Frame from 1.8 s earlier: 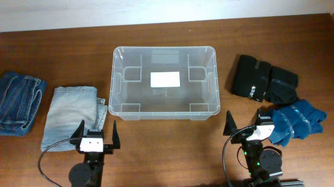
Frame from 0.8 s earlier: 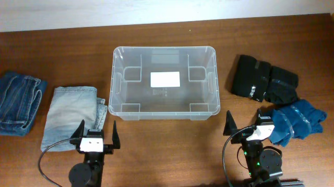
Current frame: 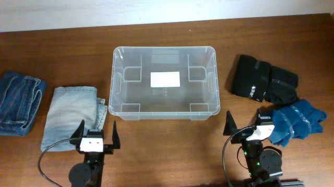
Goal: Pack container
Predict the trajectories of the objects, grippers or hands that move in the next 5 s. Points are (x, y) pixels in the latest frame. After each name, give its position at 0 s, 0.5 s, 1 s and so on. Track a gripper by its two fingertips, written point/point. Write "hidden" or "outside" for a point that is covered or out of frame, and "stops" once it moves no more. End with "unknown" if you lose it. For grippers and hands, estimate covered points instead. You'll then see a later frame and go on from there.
robot's right gripper: (229, 112)/(255, 111) (227, 111)/(251, 107) (251, 102)/(279, 102) (257, 72)/(291, 77) (300, 65)/(328, 83) (324, 94)/outside (300, 111)/(316, 132) (298, 121)/(310, 143) (293, 123)/(301, 141) (293, 127)/(294, 129) (299, 127)/(299, 127)

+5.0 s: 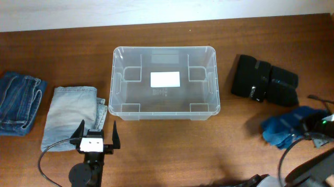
blue taped cloth bundle: (293, 127) (283, 73) (190, 56) (163, 69) (141, 80) (142, 81) (142, 81) (141, 83) (141, 85) stops
robot's right gripper: (299, 127)/(299, 127) (277, 75)/(278, 75) (193, 60)/(194, 60) (147, 76)/(148, 76) (145, 80)/(146, 80) (146, 82)/(147, 82) (145, 82)/(146, 82) (146, 84)/(146, 84) (145, 87)/(146, 87) (144, 89)/(147, 89) (134, 89)/(155, 89)

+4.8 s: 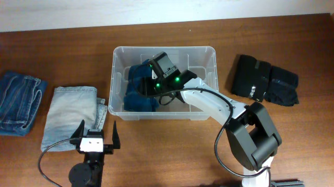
robot's right gripper: (137, 89)/(153, 89) (135, 89)/(155, 88) (158, 84)/(160, 83) (163, 81)/(163, 81) (163, 82)/(163, 82) (159, 84)/(159, 84) (148, 87)/(150, 86) (168, 75)/(176, 74) (227, 70)/(240, 72) (271, 67)/(288, 75) (257, 66)/(273, 73)

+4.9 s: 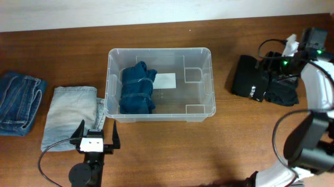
large black taped cloth bundle: (251, 78) (251, 78) (251, 78) (251, 78) (251, 78) (251, 78) (251, 78) (251, 78) (252, 77) (231, 77) (204, 76)
small black taped cloth bundle: (282, 86) (282, 86) (282, 86) (284, 87) (291, 88) stops
robot's right gripper: (259, 65)/(275, 72) (261, 69)/(276, 78) (259, 75)/(272, 82) (260, 81)/(269, 87) (272, 81)/(280, 91) (261, 78)/(272, 87) (249, 79)/(263, 85) (249, 79)/(264, 86) (257, 82)/(257, 82) (264, 76)/(264, 76) (224, 62)/(224, 62)

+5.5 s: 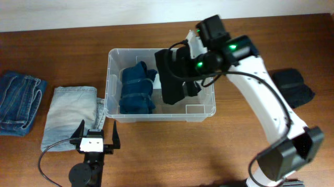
large black taped cloth bundle: (177, 76) (172, 83) (168, 84) (164, 86) (166, 90) stops
robot's right gripper: (181, 76)/(181, 75) (173, 82)/(173, 82) (168, 82)/(168, 82) (166, 85)/(166, 85) (158, 92)/(179, 93) (165, 87)/(186, 83) (183, 83)/(184, 83) (183, 85)/(183, 85) (184, 88)/(184, 88) (178, 91)/(180, 91) (209, 64)/(213, 64)

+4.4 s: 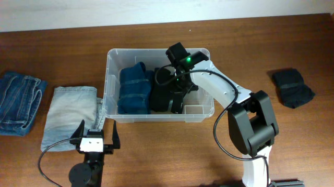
small black taped cloth bundle: (292, 88) (292, 88) (292, 88) (292, 88) (292, 88) (292, 88) (292, 88) (292, 88) (292, 88) (292, 88) (282, 87)
robot's right gripper: (178, 91)/(179, 91) (194, 75)/(198, 75) (283, 59)/(291, 62) (317, 66)/(330, 74) (308, 85)/(317, 94) (293, 92)/(301, 101) (301, 82)/(309, 90) (318, 68)/(323, 72) (311, 80)/(311, 80) (308, 89)/(308, 89) (288, 95)/(288, 95)

